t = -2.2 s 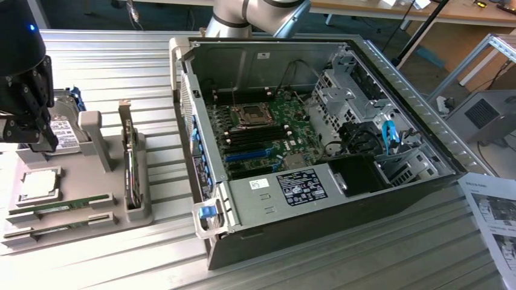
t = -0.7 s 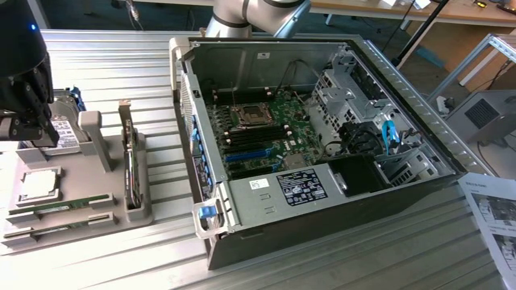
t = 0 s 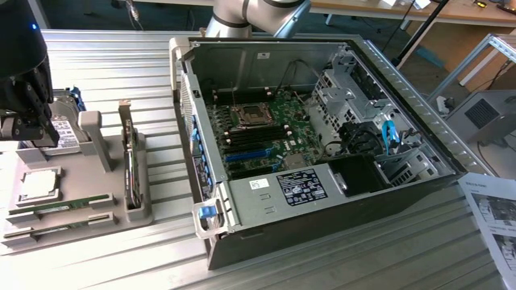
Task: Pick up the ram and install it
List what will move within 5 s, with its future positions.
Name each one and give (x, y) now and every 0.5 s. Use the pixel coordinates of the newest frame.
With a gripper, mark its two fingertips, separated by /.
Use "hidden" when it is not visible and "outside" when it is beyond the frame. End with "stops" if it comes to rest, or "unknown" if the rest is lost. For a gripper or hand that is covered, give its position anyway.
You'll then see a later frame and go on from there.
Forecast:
gripper: (57, 145)/(57, 145) (56, 153)/(56, 153) (56, 154)/(56, 155) (56, 154)/(56, 154) (57, 152)/(55, 157) (57, 149)/(54, 160) (58, 147)/(54, 162) (58, 147)/(55, 162) (58, 148)/(55, 163) (58, 152)/(55, 167) (59, 157)/(56, 171)

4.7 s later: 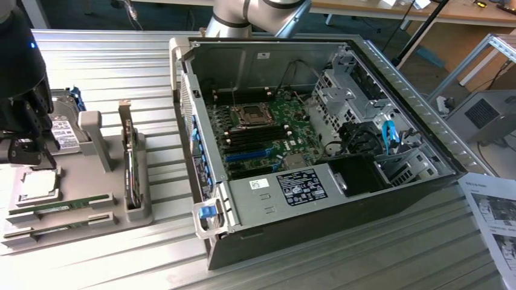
gripper: (58, 154)/(55, 168) (59, 159)/(57, 173) (61, 163)/(58, 177) (62, 167)/(60, 181) (64, 169)/(61, 184) (65, 172)/(63, 186) (67, 175)/(64, 189) (69, 179)/(67, 193) (70, 183)/(68, 197) (72, 186)/(70, 200) (73, 188)/(71, 203)

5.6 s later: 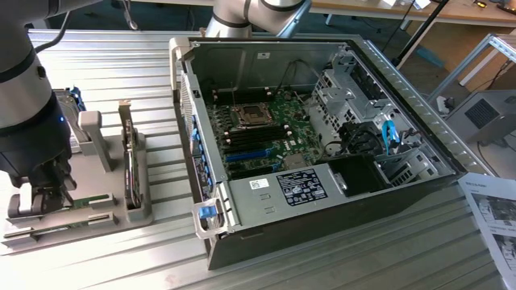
gripper: (74, 192)/(73, 206) (76, 195)/(74, 209) (77, 198)/(75, 212) (78, 201)/(77, 215) (79, 204)/(78, 217) (80, 206)/(78, 220) (82, 209)/(80, 223) (83, 211)/(81, 224) stops

